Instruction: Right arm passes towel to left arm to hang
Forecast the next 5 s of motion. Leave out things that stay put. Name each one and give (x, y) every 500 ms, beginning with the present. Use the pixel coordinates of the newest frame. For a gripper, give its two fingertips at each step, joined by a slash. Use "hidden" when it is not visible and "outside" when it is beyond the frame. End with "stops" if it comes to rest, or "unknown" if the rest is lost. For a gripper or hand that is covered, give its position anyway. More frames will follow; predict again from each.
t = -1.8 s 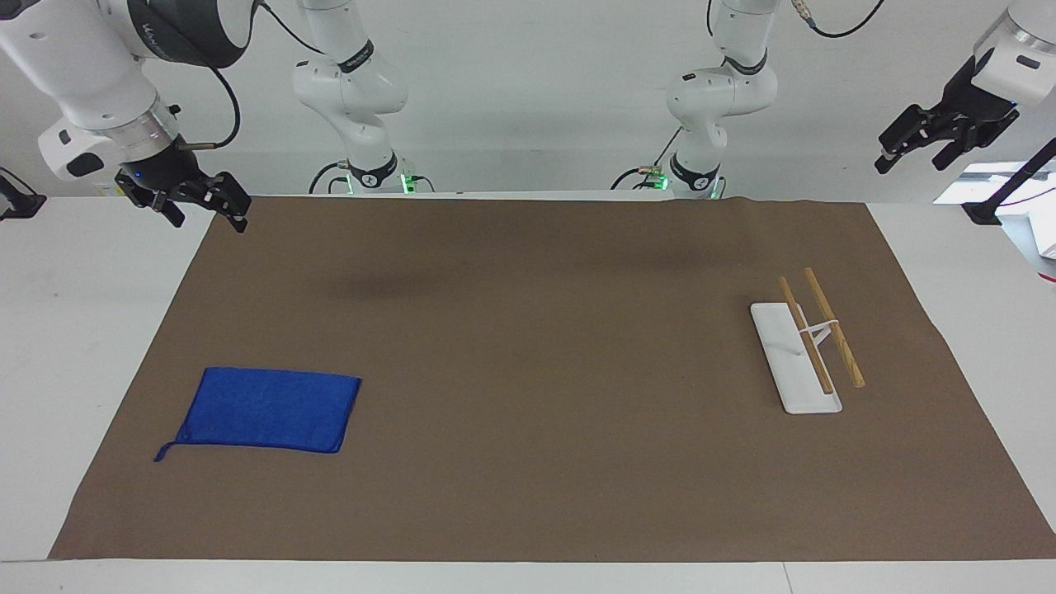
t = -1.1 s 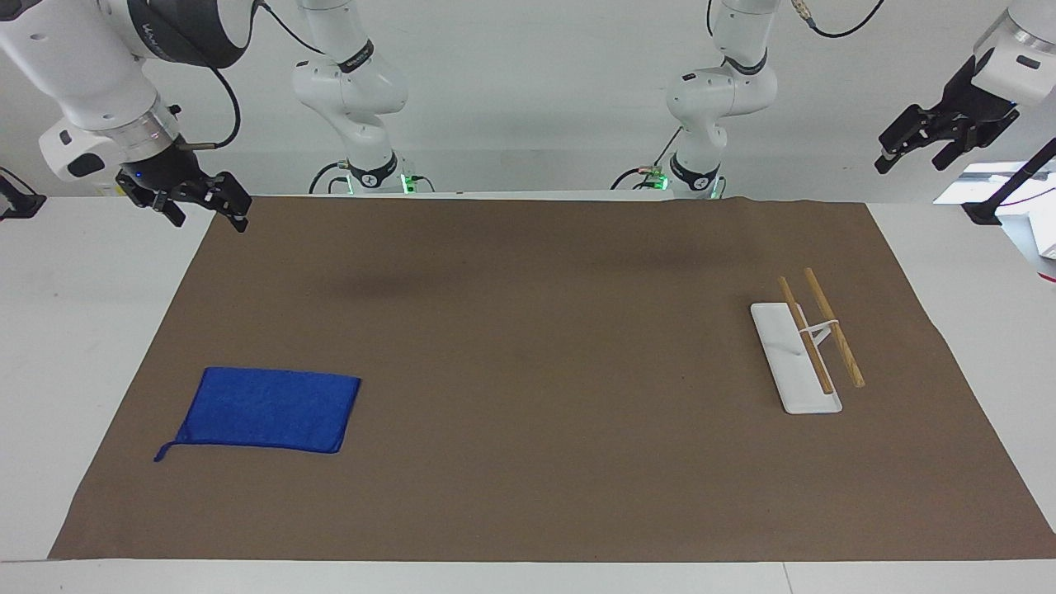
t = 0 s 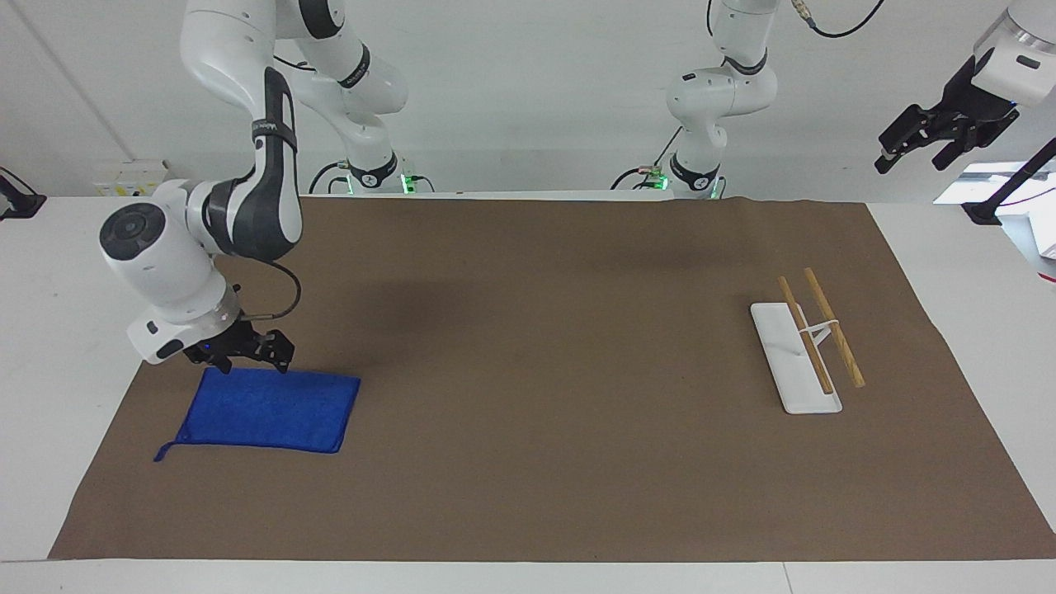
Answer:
blue towel: (269, 409) (269, 409) (269, 409) (268, 409) (282, 407) (334, 395) (473, 355) (587, 318) (626, 295) (632, 287) (649, 278)
robot's left gripper: (884, 168)/(938, 164) (884, 168)/(938, 164) (884, 168)/(938, 164) (884, 168)/(938, 164) (884, 168)/(938, 164) (892, 161)/(944, 156) (877, 161)/(930, 155) (788, 187)/(836, 173) (730, 240)/(759, 216) (716, 286)/(738, 260) (691, 314)/(713, 287)
robot's right gripper: (233, 374)/(285, 374) (241, 387)/(288, 386) (247, 387)/(289, 386) (256, 387)/(285, 386) (275, 385)/(279, 384) (319, 367)/(323, 366) (472, 331)/(474, 332) (580, 295)/(582, 296) (618, 272)/(619, 274) (628, 261)/(629, 263) (657, 250)/(659, 251)

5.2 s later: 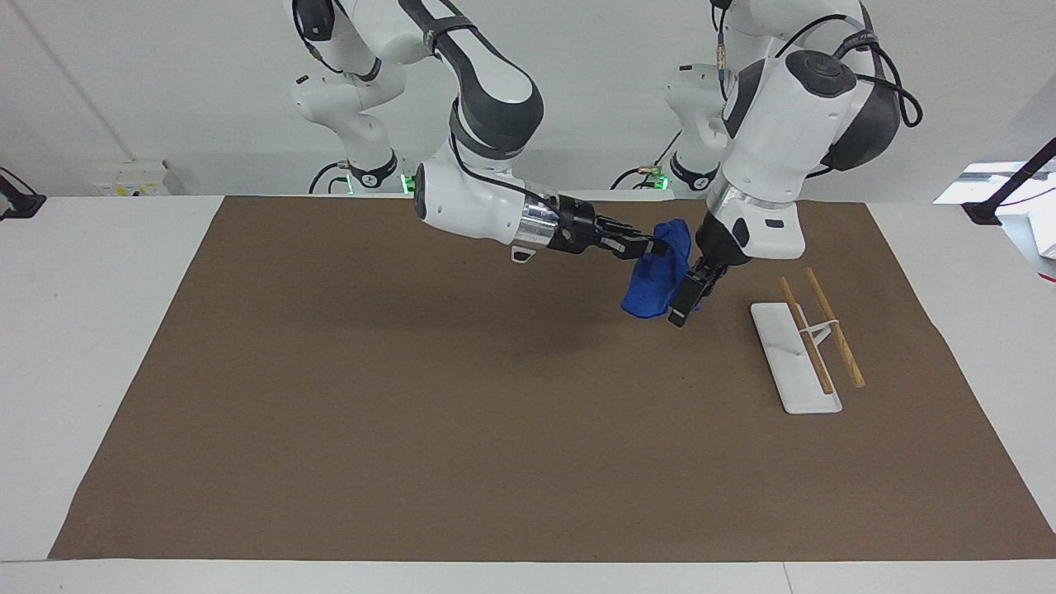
blue towel: (658, 274) (657, 276) (657, 276) (657, 276) (660, 277) (667, 291) (691, 300) (746, 321) (763, 332) (785, 338) (794, 337)
robot's left gripper: (679, 322)/(704, 294) (683, 309)/(708, 280) (672, 301)/(689, 283) (678, 295)/(683, 289) (687, 292)/(687, 291) (695, 288)/(696, 287) (727, 286)/(727, 285) (780, 300)/(781, 299) (797, 326)/(797, 325) (824, 333)/(824, 332) (829, 331)/(828, 331)
robot's right gripper: (661, 246)/(663, 248) (660, 248)/(662, 249) (659, 248)/(661, 250) (659, 248)/(661, 250) (658, 247)/(663, 251) (594, 267)/(631, 268) (425, 336)/(473, 329) (245, 361)/(302, 358) (159, 280)/(224, 285) (128, 230)/(197, 240) (104, 223)/(171, 235)

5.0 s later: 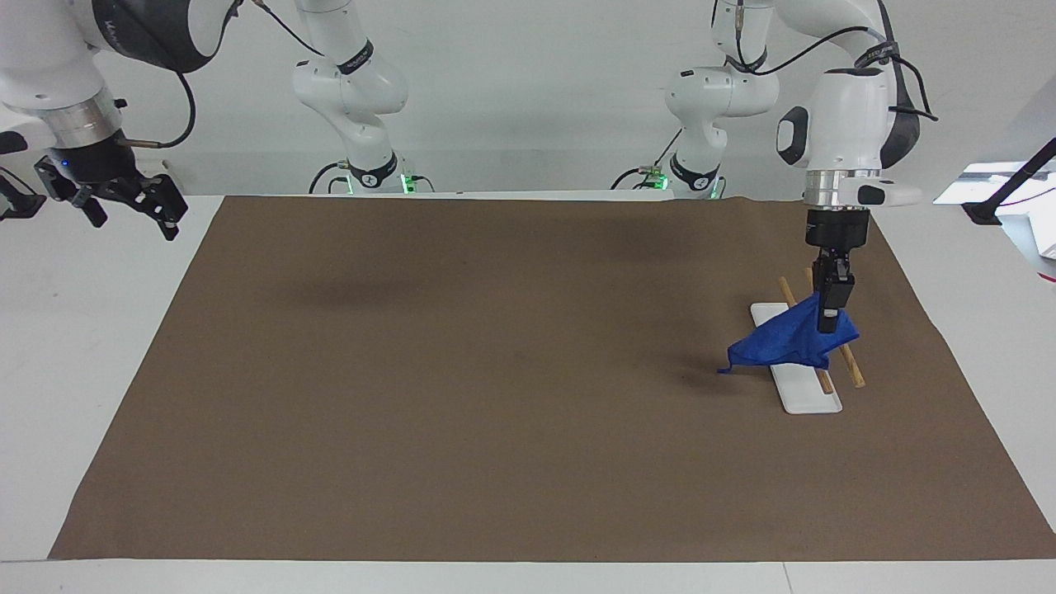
blue towel: (794, 337) (789, 335) (802, 325) (798, 326) (798, 324) (818, 329) (834, 336) (830, 343) (830, 351) (820, 359) (818, 360)
robot's left gripper: (828, 331)/(828, 331) (827, 328)/(827, 328) (841, 316)/(840, 316) (838, 315)/(837, 315) (837, 305)/(836, 304) (873, 309)/(871, 309) (910, 307)/(908, 306) (896, 317)/(894, 317) (908, 326)/(891, 324) (947, 318)/(885, 312) (997, 303)/(928, 292)
robot's right gripper: (104, 223)/(171, 235) (146, 229)/(212, 235) (150, 229)/(216, 235) stops

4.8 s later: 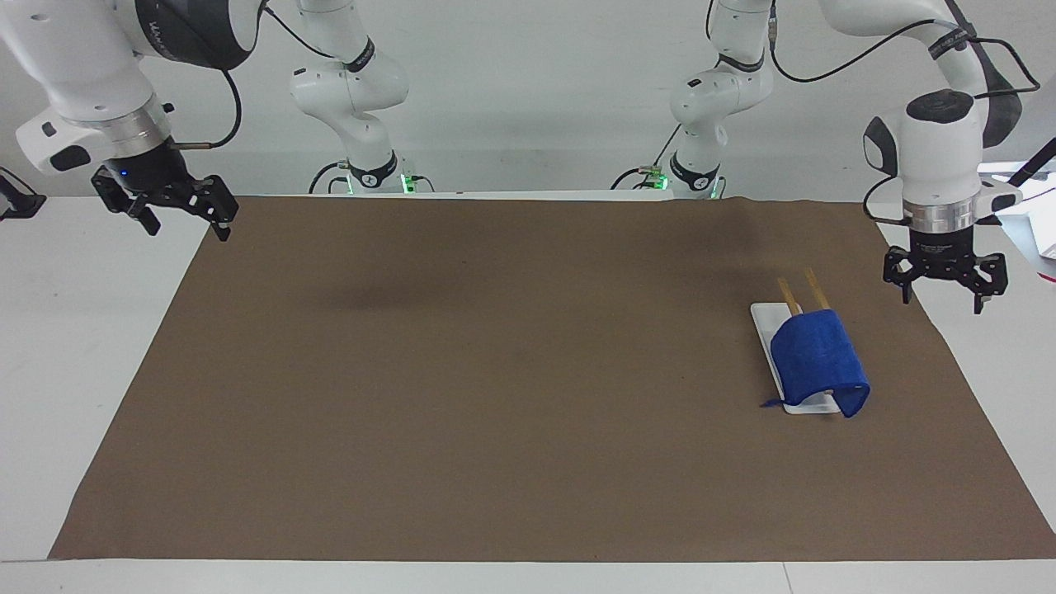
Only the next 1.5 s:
robot's left gripper: (976, 310)/(911, 302) (997, 286)/(934, 262) (935, 246)/(911, 210) (855, 204)/(873, 175)

